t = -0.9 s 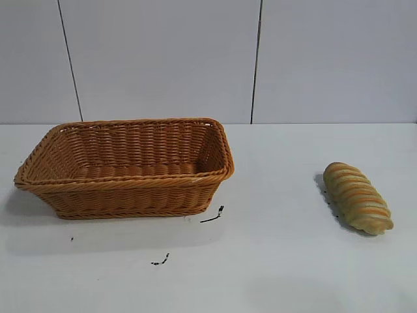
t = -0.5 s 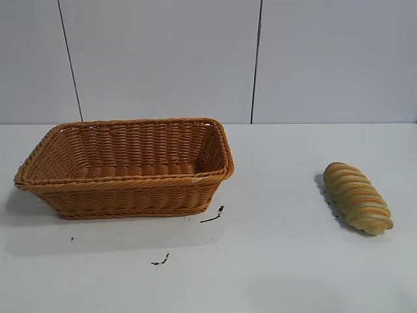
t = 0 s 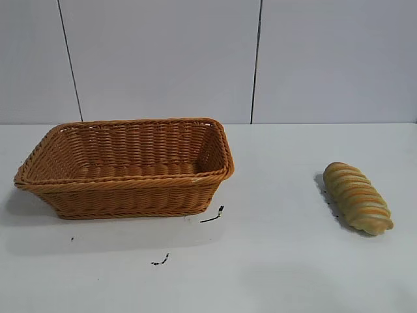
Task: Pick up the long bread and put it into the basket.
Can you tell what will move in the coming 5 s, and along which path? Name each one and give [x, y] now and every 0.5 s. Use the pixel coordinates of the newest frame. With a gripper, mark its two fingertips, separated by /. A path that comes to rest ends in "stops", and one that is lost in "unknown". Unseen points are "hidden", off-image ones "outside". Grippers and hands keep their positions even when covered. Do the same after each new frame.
long ridged bread: [358, 198] [358, 198] [358, 198] [358, 198] [358, 198] [358, 198] [360, 197] [366, 195] [345, 127] [285, 82] [184, 79]
black robot gripper: outside outside outside outside [339, 171]/[408, 174] [330, 187]/[396, 189] [335, 196]/[387, 197] [354, 198]/[383, 195] [335, 132]/[362, 127] [277, 89]/[301, 82] [182, 92]/[197, 82]

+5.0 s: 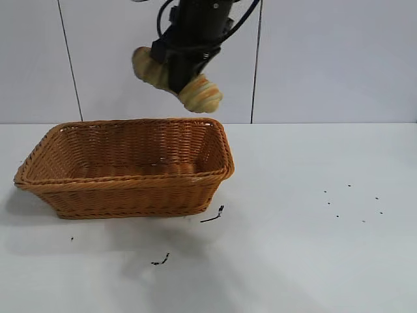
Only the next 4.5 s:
long ridged bread: [177, 80] [132, 115] [130, 160] [121, 181] stops
black robot gripper: [175, 93]/[190, 83] [142, 127]/[153, 120] [137, 163]/[152, 147] [134, 128]/[147, 116] [202, 96]/[238, 89] [289, 71]/[343, 70] [335, 65]/[392, 67] [357, 35]/[416, 36] outside outside

